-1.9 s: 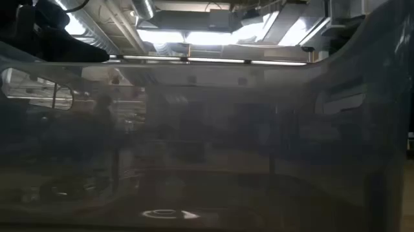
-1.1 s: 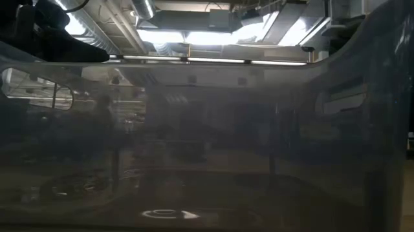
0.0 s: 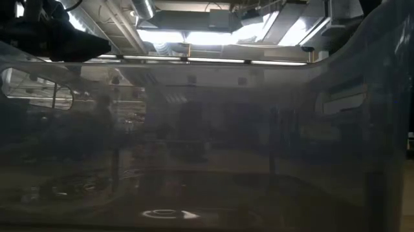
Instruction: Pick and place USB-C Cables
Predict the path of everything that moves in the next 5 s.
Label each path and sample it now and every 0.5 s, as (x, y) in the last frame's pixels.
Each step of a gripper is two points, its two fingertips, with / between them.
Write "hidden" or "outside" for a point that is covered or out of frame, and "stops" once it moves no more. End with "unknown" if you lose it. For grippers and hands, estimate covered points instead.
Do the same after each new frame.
translucent plastic bin: (197, 139) (197, 139) (197, 139) (197, 139) (197, 139) (197, 139) (197, 139) (197, 139) (199, 139) (205, 139) (207, 139)
long black cable bundle: hidden hidden hidden hidden hidden hidden hidden (82, 64) (179, 59) (221, 133) (236, 166)
left gripper: (111, 48)/(106, 43) (109, 23)/(103, 17) (63, 70)/(53, 67) (23, 110)/(3, 103) (42, 139)/(10, 135) (29, 132)/(19, 132) (37, 101)/(27, 101) (87, 77)/(75, 78) (151, 67)/(139, 69) (144, 62)/(134, 61) (111, 76)/(100, 75)
right gripper: (357, 3)/(333, 45) (357, 3)/(333, 45) (353, 1)/(333, 44) (342, 1)/(356, 26) (334, 5)/(353, 29) (334, 5)/(353, 29) (335, 3)/(353, 28) (336, 2)/(353, 27) (339, 2)/(350, 31) (346, 1)/(345, 42) (343, 1)/(343, 44)

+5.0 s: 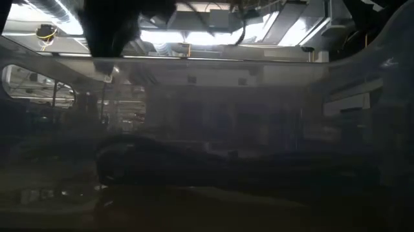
white cable bundle: hidden hidden hidden hidden (165, 14) (161, 63) (156, 111) (160, 121) stops
left gripper: (111, 76)/(100, 75) (70, 97)/(57, 94) (55, 139)/(29, 135) (111, 85)/(91, 82) (167, 31)/(152, 28) (165, 43)/(153, 40) (163, 54)/(155, 52) (183, 77)/(171, 74) (192, 127)/(174, 123) (197, 143)/(179, 141) (195, 143)/(183, 141)

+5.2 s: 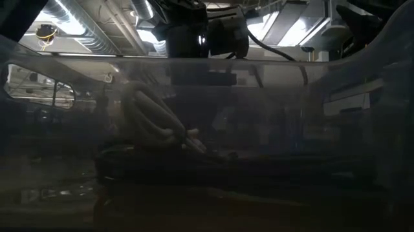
small black cable bundle: hidden (197, 110) (195, 74) (192, 36) (195, 80) (197, 116) stops
pale pink cable bundle: hidden hidden hidden hidden hidden hidden hidden hidden hidden (171, 103) (183, 25)
left gripper: (194, 143)/(185, 142) (199, 121)/(190, 120) (205, 78)/(197, 76) (202, 38)/(193, 37) (179, 46)/(167, 44) (159, 75)/(143, 72) (145, 101)/(123, 98) (142, 135)/(120, 133) (140, 143)/(127, 142) (158, 115)/(149, 113) outside

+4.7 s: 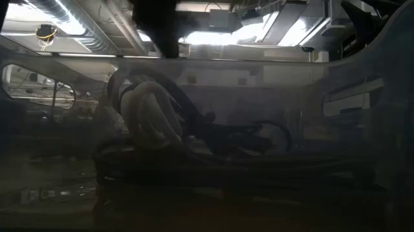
pale pink cable bundle: (178, 59) (186, 2) (243, 103) (249, 110) (256, 117) (259, 119) stops
black braided cable bundle: hidden hidden hidden hidden hidden hidden hidden (165, 63) (175, 48) (191, 24) (193, 9)
left gripper: (176, 63)/(167, 61) outside outside outside (103, 113)/(78, 111) (103, 131)/(78, 129) (110, 140)/(94, 139) (149, 90)/(140, 88) (174, 45)/(164, 43) (177, 24)/(165, 22) (180, 8)/(167, 6)
right gripper: (342, 2)/(343, 44) (342, 2)/(343, 44) (345, 1)/(343, 44) (344, 1)/(343, 44) (343, 1)/(343, 44) (343, 1)/(343, 44) (343, 2)/(343, 44) (342, 4)/(343, 45) (340, 11)/(340, 42) (338, 19)/(335, 37) (338, 22)/(333, 35)

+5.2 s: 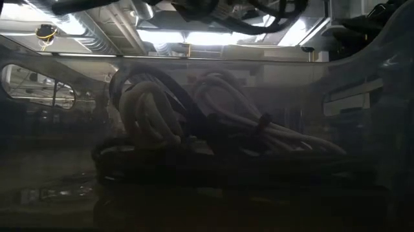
long black cable bundle: (236, 166) (236, 166) (236, 166) (235, 167) (229, 172) (225, 176) (225, 176) (225, 176) (224, 173) (223, 168) (223, 168)
white cable bundle: (156, 119) (156, 119) (154, 118) (148, 119) (127, 119) (110, 119) (110, 119) (110, 119) (116, 121) (126, 124) (125, 124)
small black cable bundle: (197, 119) (197, 119) (197, 119) (194, 121) (185, 124) (178, 126) (178, 126) (178, 126) (180, 126) (184, 126) (184, 126)
pale pink cable bundle: (259, 119) (259, 119) (262, 121) (266, 123) (271, 125) (275, 127) (275, 127) (275, 127) (276, 129) stops
black braided cable bundle: (191, 5) (175, 23) (164, 45) (161, 45) (160, 44) (158, 44) (158, 44) (158, 44) (157, 56) (155, 74) (155, 75)
left gripper: (181, 3)/(168, 1) (178, 26)/(162, 24) (206, 23)/(182, 21) (204, 39)/(188, 36) (204, 24)/(190, 22) (193, 10)/(181, 8) outside outside (198, 53)/(182, 50) (169, 79)/(153, 76) (132, 77)/(115, 74)
right gripper: (338, 22)/(333, 35) (338, 22)/(333, 35) (338, 22)/(333, 35) (338, 23)/(333, 35) (340, 27)/(334, 38) (342, 31)/(335, 40) (342, 31)/(335, 40) (342, 31)/(335, 40) (334, 32)/(332, 43) (323, 34)/(329, 48) (323, 34)/(329, 48)

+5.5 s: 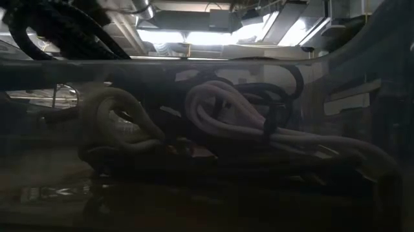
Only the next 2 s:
left gripper: (94, 74)/(78, 71) (86, 70)/(73, 67) (79, 65)/(69, 62) stops

